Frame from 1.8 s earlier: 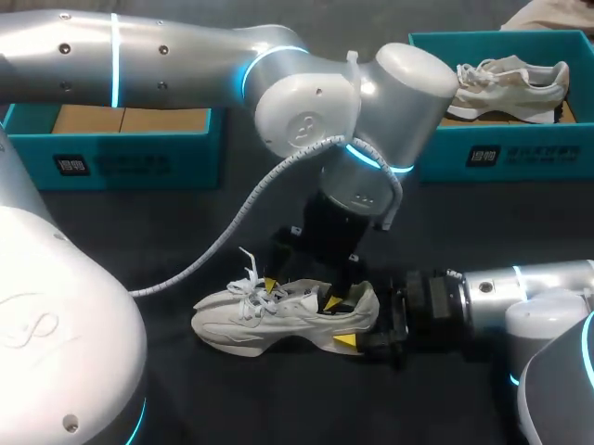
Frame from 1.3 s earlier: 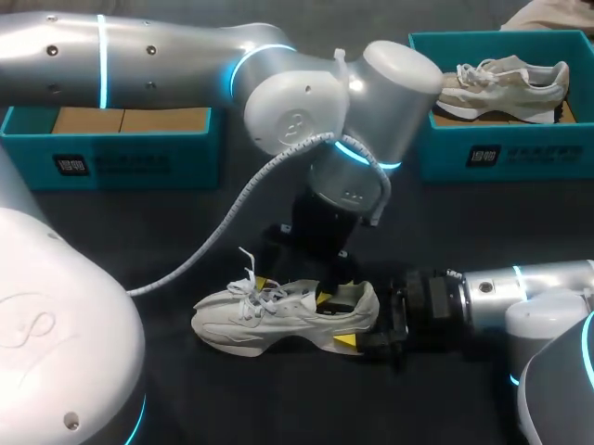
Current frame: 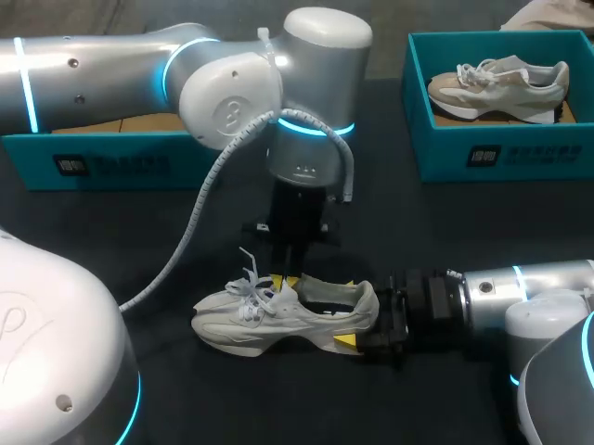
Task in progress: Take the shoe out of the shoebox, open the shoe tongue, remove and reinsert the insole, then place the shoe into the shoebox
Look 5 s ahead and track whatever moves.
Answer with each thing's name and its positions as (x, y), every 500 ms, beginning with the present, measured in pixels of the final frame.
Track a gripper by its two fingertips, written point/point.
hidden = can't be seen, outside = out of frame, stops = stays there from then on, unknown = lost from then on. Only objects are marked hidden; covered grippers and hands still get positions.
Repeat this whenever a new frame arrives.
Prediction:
robot's left gripper: (280, 287)/(283, 288) (264, 282)/(267, 282) (227, 278)/(230, 278) (196, 291)/(199, 290) (180, 308)/(190, 304) (157, 289)/(198, 275) (156, 251)/(197, 247) (210, 232)/(214, 234) (229, 230)/(229, 231) (248, 233)/(249, 234) (256, 242)/(256, 242)

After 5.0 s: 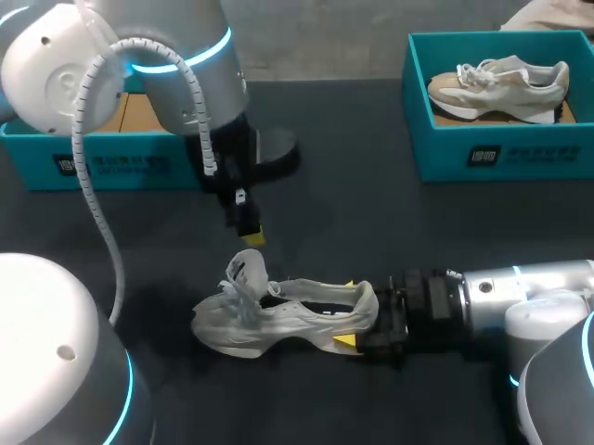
robot's left gripper: (256, 242)/(256, 242) (270, 251)/(270, 252) (283, 252)/(282, 252) (286, 271)/(286, 272) (302, 282)/(302, 283) (324, 294)/(324, 295) (327, 308)/(326, 309) (303, 318)/(303, 319) (288, 324)/(288, 324) (292, 319)/(290, 327) (296, 323)/(293, 335)

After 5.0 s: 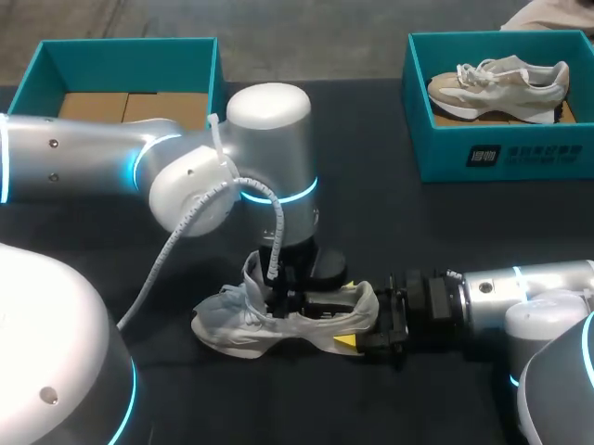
blue and black insole: (288, 316) (288, 316) (288, 316) (287, 315) (287, 313) (287, 311) (284, 305) (284, 303) (290, 301) (294, 305) (294, 306)
robot's left gripper: (296, 323)/(293, 335) (297, 320)/(295, 337) (298, 314)/(296, 330) (298, 310)/(296, 326) (297, 309)/(297, 314) (299, 306)/(299, 309) (296, 299)/(295, 301) (298, 296)/(297, 299) (306, 297)/(306, 299) (311, 273)/(306, 300) (313, 280)/(309, 313)

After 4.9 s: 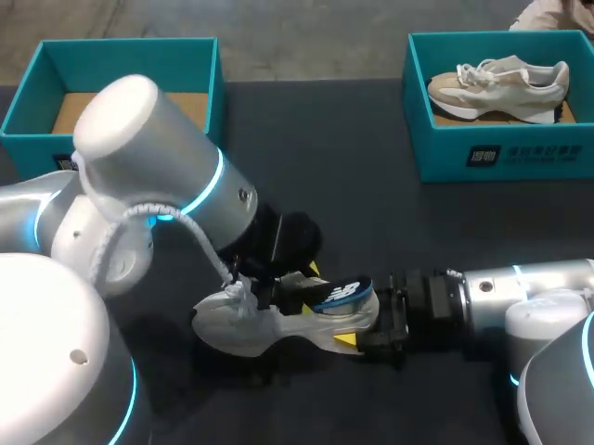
robot's left gripper: (312, 278)/(307, 311) (320, 287)/(320, 312) (324, 289)/(324, 315) (323, 290)/(323, 316) (329, 302)/(329, 317) (336, 307)/(336, 308) (335, 297)/(335, 298) (327, 293)/(326, 314) (322, 298)/(323, 325) (329, 296)/(330, 323) (336, 296)/(338, 317)

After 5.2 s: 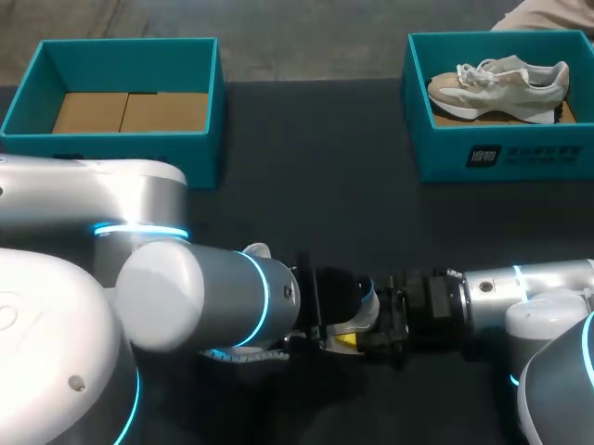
blue and black insole: (294, 306) (301, 305) (307, 303) (307, 303) (307, 303) (311, 297) (317, 289) (322, 282) (329, 263) (336, 245) (345, 220)
robot's left gripper: (339, 302)/(340, 307) (346, 296)/(347, 299) (348, 281)/(352, 301) (339, 281)/(343, 305) (337, 282)/(341, 307) (340, 278)/(344, 301) (348, 282)/(349, 286) (361, 269)/(362, 272) (376, 260)/(377, 263) (378, 233)/(378, 236) (383, 206)/(383, 209)

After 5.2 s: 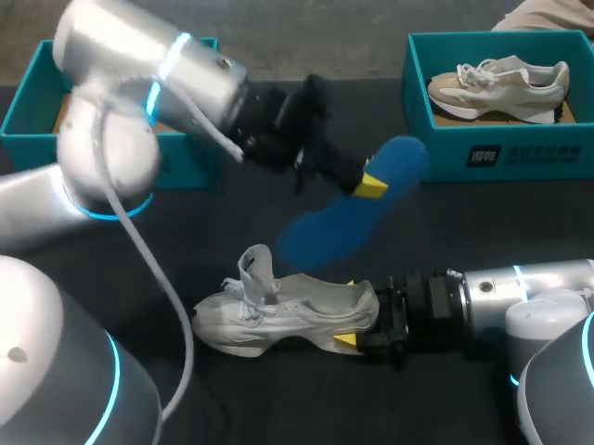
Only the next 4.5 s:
blue and black insole: (350, 208) (339, 176) (323, 163) (307, 150) (292, 139) (281, 136) (270, 134) (261, 133) stops
robot's left gripper: (384, 189)/(384, 191) (363, 154)/(362, 156) (364, 146)/(363, 148) (343, 96)/(342, 98) (301, 97)/(300, 99) (291, 97)/(290, 99) (275, 91)/(274, 93) stops
robot's right gripper: (334, 337)/(334, 299) (334, 337)/(334, 299) (334, 337)/(334, 299) (334, 337)/(334, 299) (334, 337)/(334, 299) (334, 337)/(334, 299) (334, 337)/(334, 299) (337, 340)/(337, 295) (350, 339)/(350, 292) (361, 329)/(360, 282)

